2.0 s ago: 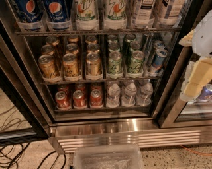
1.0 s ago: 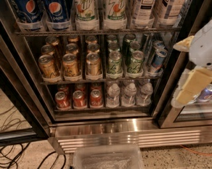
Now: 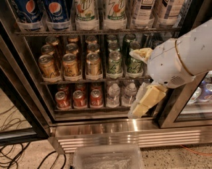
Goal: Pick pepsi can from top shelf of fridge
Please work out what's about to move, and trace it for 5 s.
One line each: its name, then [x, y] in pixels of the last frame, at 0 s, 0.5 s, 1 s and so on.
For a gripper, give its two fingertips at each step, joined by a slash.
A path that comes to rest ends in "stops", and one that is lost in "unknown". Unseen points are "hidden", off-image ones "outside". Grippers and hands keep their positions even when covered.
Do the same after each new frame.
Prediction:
robot gripper with yellow fingers: [130, 117]/[130, 53] [106, 117]/[113, 47] [83, 112]/[96, 38] [82, 113]/[97, 38] [74, 118]/[98, 42] [56, 115]/[94, 42] [21, 93]/[79, 28] [5, 74]/[55, 12] [0, 61]/[33, 3] [0, 55]/[20, 0] [0, 58]/[25, 0]

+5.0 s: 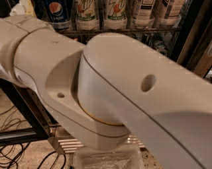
robot gripper with yellow fingers: [0, 58]/[25, 0] [0, 56]/[43, 0] [0, 57]/[47, 0] [0, 66]/[42, 8] [0, 86]/[34, 32] [0, 64]/[43, 17] [0, 42]/[51, 2] [0, 42]/[47, 3] [0, 43]/[36, 5] [0, 44]/[25, 7] [0, 41]/[25, 7]

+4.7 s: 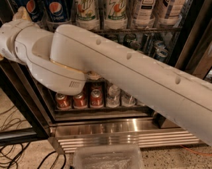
robot gripper with yellow fingers: [0, 45]/[22, 8] [0, 40]/[26, 7] [0, 35]/[30, 7] [0, 41]/[31, 13] [0, 40]/[32, 14] [0, 44]/[21, 13] [0, 38]/[24, 10] [0, 32]/[28, 9] [0, 30]/[31, 9] [0, 28]/[35, 9] [0, 27]/[39, 8]

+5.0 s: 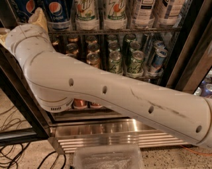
robot gripper with yellow fingers: [0, 27]/[39, 8] [0, 20]/[36, 6] [0, 17]/[36, 4] [0, 17]/[37, 3] [0, 14]/[37, 1] [3, 8]/[37, 0] [5, 5]/[36, 0] [6, 5]/[35, 0] [6, 2]/[36, 0] [7, 0]/[37, 0] [6, 0]/[37, 0]

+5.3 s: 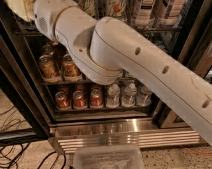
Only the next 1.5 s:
blue pepsi can: [27, 5] [30, 15] [42, 34] [53, 51]
robot gripper with yellow fingers: [3, 0]/[36, 0] [5, 6]/[38, 2] [19, 30]/[50, 21] [32, 52]/[62, 39]

